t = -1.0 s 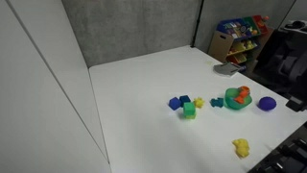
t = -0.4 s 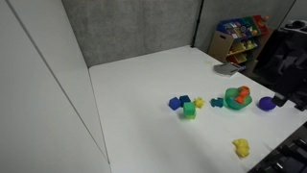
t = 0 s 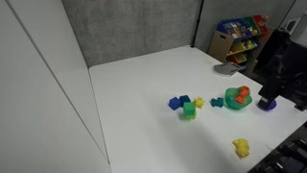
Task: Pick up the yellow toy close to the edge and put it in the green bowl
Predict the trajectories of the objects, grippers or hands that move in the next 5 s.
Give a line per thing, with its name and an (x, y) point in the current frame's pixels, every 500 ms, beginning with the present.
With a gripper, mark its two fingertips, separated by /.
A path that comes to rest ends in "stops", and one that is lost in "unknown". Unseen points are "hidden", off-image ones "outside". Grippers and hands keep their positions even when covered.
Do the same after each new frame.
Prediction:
gripper: (285, 97)/(264, 106) (277, 114)/(261, 122) (266, 122)/(251, 129) (261, 133)/(247, 139) (254, 137)/(240, 142) (249, 141)/(236, 145) (243, 138)/(236, 139) (237, 123)/(237, 123) (245, 130)/(235, 131) (248, 137)/(232, 139) (248, 143)/(233, 144)

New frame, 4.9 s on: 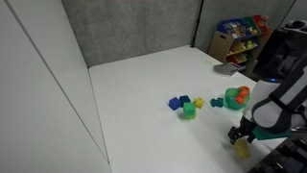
yellow animal toy: (242, 149) (241, 150) (237, 145) (234, 121) (235, 101) (237, 88) (239, 88) (233, 97) stops
gripper: (249, 142)/(233, 144) (247, 148)/(232, 149) (242, 144)/(231, 145) (237, 124)/(227, 124) (238, 97)/(229, 97) (241, 89)/(232, 89) (245, 89)/(236, 88) (249, 88)/(233, 86) (245, 83)/(229, 81) (258, 79)/(238, 80) (281, 71)/(259, 77)

